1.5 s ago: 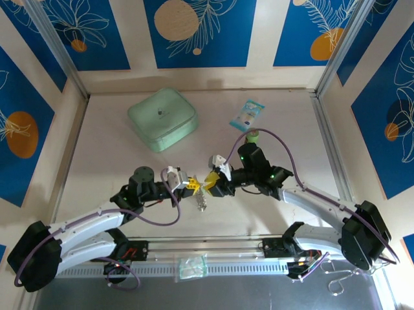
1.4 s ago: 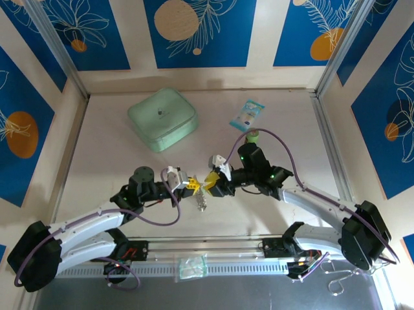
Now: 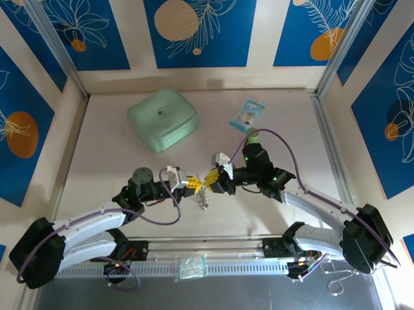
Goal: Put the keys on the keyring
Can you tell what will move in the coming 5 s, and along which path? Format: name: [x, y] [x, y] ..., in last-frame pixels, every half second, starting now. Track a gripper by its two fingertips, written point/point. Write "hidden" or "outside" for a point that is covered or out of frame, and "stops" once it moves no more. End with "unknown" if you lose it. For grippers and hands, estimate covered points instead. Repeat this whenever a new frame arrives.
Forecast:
robot's right gripper: [205, 184]/[206, 179] [204, 185]/[204, 185] [205, 186]/[205, 186] [208, 188]/[209, 181] [208, 189]/[209, 182] [208, 188]/[208, 188] [207, 188]/[207, 188] [206, 187]/[207, 182] [205, 184]/[205, 184] [206, 189]/[206, 188] [206, 191]/[206, 190]

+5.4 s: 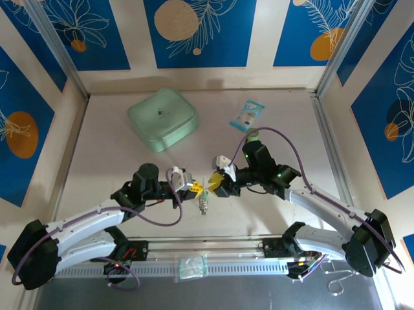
robot's left gripper: [203, 189]/[203, 189] [203, 186]/[203, 186] [203, 185]/[203, 185] [203, 184]/[203, 184] [203, 183]/[203, 183] [200, 179]/[202, 186] [202, 184]/[203, 187] [203, 186]/[203, 186] [203, 186]/[203, 186] [203, 186]/[204, 187] [202, 182]/[204, 188]

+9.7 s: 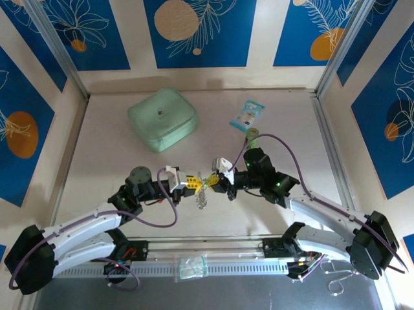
metal keyring plate: [201, 191] [205, 192] [201, 189] [186, 183] [186, 172] [201, 183] [205, 184] stops
key with green tag: [206, 183] [209, 183] [205, 181] [190, 176] [191, 165] hidden [229, 196] stops
robot's left gripper: [202, 184]/[202, 184] [202, 184]/[202, 184] [194, 168]/[201, 184] [142, 139]/[166, 144] [134, 146]/[161, 146] [136, 148]/[162, 148] [137, 151]/[162, 151] [146, 159]/[170, 160] [161, 170]/[182, 170] [173, 180]/[190, 181] [173, 176]/[191, 176]
robot's right gripper: [207, 183]/[207, 182] [210, 181]/[210, 181] [212, 177]/[212, 177] [187, 171]/[187, 171] [198, 167]/[198, 167] [226, 188]/[226, 188] [238, 195]/[239, 189] [220, 174]/[226, 167] [214, 170]/[219, 167] [223, 196]/[229, 196] [223, 200]/[227, 202]

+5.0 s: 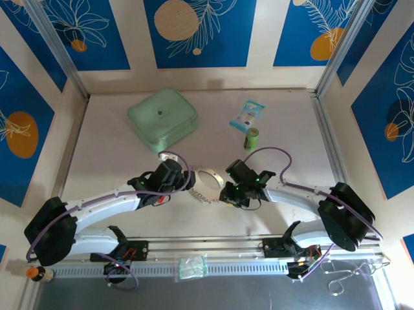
metal keyring plate: [205, 184] [205, 184] [201, 187] [201, 187] [201, 187] [201, 187] [202, 188] [209, 194] [212, 197] stops
robot's left gripper: [174, 176]/[191, 176] [171, 177]/[188, 176] [170, 177]/[188, 176] [170, 177]/[188, 176] [168, 178]/[185, 177] stops
robot's right gripper: [223, 199]/[228, 201] [223, 199]/[226, 200] [227, 197]/[227, 197] [230, 198]/[233, 200] [217, 204]/[220, 206] [212, 203]/[215, 205] [212, 202]/[213, 202] [224, 208]/[224, 208] [229, 212]/[229, 212] stops

